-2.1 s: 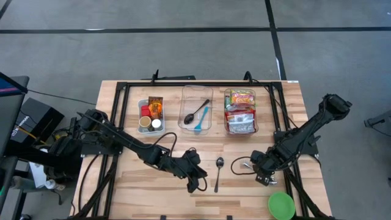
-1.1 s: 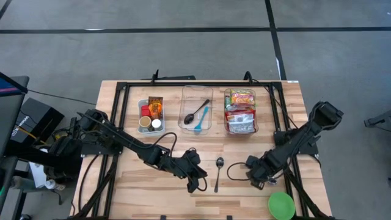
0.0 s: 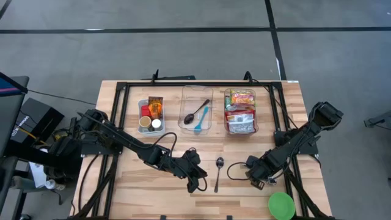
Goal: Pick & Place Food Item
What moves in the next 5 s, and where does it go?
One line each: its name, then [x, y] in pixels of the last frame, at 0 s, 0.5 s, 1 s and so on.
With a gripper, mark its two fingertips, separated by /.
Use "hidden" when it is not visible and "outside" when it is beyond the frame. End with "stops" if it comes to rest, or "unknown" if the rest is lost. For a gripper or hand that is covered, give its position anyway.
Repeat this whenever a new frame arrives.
silver spoon: [261, 174] [261, 173] [260, 170] [252, 151] [240, 151] [231, 160] [228, 163] [227, 164] stops
robot's left gripper: [206, 174]/[207, 175] [206, 174]/[207, 175] [206, 174]/[207, 175] [209, 172]/[210, 173] [214, 162]/[214, 163] [220, 165]/[220, 166] [222, 162]/[222, 168] [223, 160]/[222, 168] [223, 160]/[222, 168] [225, 154]/[224, 161] [225, 155]/[224, 160]
robot's right gripper: [261, 175]/[261, 175] [261, 175]/[261, 175] [260, 173]/[260, 173] [251, 152]/[251, 152] [241, 151]/[241, 151] [231, 161]/[231, 161] [226, 166]/[226, 166] stops

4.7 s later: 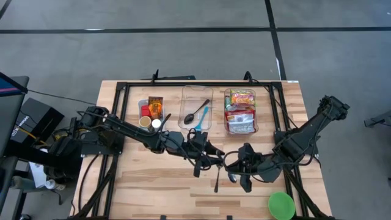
silver spoon: [227, 167] [227, 167] [227, 167] [227, 166] [227, 166] [227, 165] [206, 128] [189, 98] hidden hidden [187, 107]
robot's left gripper: [225, 154]/[224, 161] [225, 156]/[224, 159] [224, 157]/[224, 159] [224, 157]/[224, 159] [224, 157]/[224, 158] [225, 156]/[224, 158] [218, 121]/[219, 123] [193, 91]/[194, 93] [193, 95]/[194, 96] [192, 102]/[193, 103] [192, 103]/[193, 105]
robot's right gripper: [226, 169]/[226, 169] [226, 169]/[226, 169] [226, 169]/[226, 169] [226, 169]/[226, 169] [226, 171]/[227, 167] [232, 167]/[232, 161] [234, 158]/[235, 154] [231, 156]/[232, 152] [230, 152]/[232, 149] stops

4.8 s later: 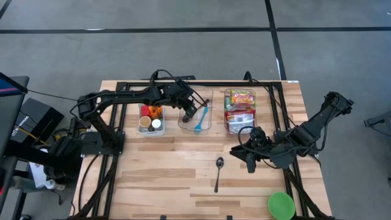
silver spoon: [187, 106] [188, 109] [190, 113] [192, 117] stops
robot's left gripper: [192, 103]/[194, 104] [191, 103]/[193, 105] [194, 101]/[195, 103] [192, 106]/[194, 108] [189, 109]/[190, 112] [185, 124]/[185, 127] [184, 140]/[184, 144] [181, 143]/[181, 147] [171, 143]/[172, 147] [170, 143]/[171, 147] [168, 143]/[168, 147]
robot's right gripper: [230, 153]/[232, 150] [230, 153]/[232, 150] [230, 153]/[232, 150] [230, 153]/[232, 150] [231, 152]/[233, 149] [232, 152]/[233, 149] [232, 152]/[233, 149] [228, 159]/[230, 156] [225, 159]/[228, 159] [218, 157]/[221, 158] [224, 164]/[224, 164]

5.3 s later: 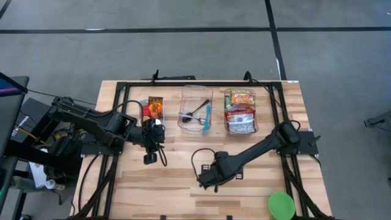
dark gray metal spoon: [218, 174] [218, 174] [218, 174] [218, 174] [218, 174] [218, 174] [218, 174] [219, 174] [220, 167] [218, 162] [215, 164]
robot's left gripper: [164, 143]/[164, 147] [164, 143]/[164, 147] [164, 143]/[164, 147] [164, 143]/[164, 147] [164, 143]/[164, 147] [164, 143]/[164, 147] [164, 143]/[164, 147] [164, 143]/[164, 147] [164, 143]/[164, 147] [171, 143]/[171, 147] [180, 151]/[180, 155]
robot's right gripper: [221, 173]/[221, 173] [218, 174]/[221, 175] [215, 175]/[219, 176] [217, 172]/[220, 173] [215, 174]/[219, 175] [217, 174]/[218, 175] [218, 174]/[218, 174] [219, 174]/[219, 174] [221, 168]/[221, 168] [215, 160]/[215, 160] [211, 163]/[211, 163]

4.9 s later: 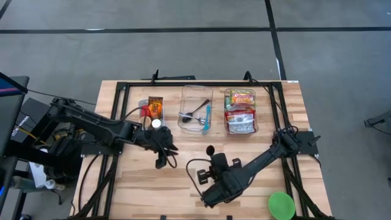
dark gray metal spoon: [216, 164] [214, 163] [212, 163] [211, 163] [211, 163] [210, 162] [209, 162] [208, 161] [208, 161] [209, 161] [208, 151]
robot's left gripper: [178, 149]/[178, 153] [184, 154]/[183, 157] [191, 150]/[191, 152] [196, 151]/[196, 153] [198, 150]/[199, 152] [198, 151]/[198, 153] [196, 150]/[197, 152] stops
robot's right gripper: [213, 162]/[213, 162] [210, 164]/[210, 164] [210, 162]/[210, 162] [210, 161]/[210, 161] [210, 161]/[210, 161] [209, 160]/[209, 160] [208, 160]/[208, 160] [207, 159]/[207, 159] [207, 161]/[207, 160] [207, 164]/[210, 160] [215, 172]/[218, 168]

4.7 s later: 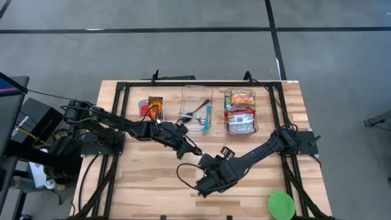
dark gray metal spoon: [209, 161] [207, 144] [204, 127] [199, 114] [190, 103] [190, 102] [191, 104] [196, 111] stops
robot's left gripper: [196, 150]/[196, 150] [196, 150]/[196, 150] [196, 133]/[196, 133] [175, 90]/[175, 90] [178, 97]/[178, 97] [184, 99]/[185, 99] [185, 101]/[185, 102] [184, 102]/[185, 103] [184, 100]/[185, 101] [179, 113]/[179, 113] [169, 118]/[169, 118]
robot's right gripper: [210, 165]/[213, 161] [217, 178]/[220, 175] [225, 188]/[225, 188] [221, 182]/[221, 182] [219, 179]/[219, 179] [219, 179]/[219, 179] [219, 179]/[219, 179] [219, 179]/[219, 179] [219, 179]/[219, 179] [215, 173]/[215, 173] [204, 178]/[204, 178]

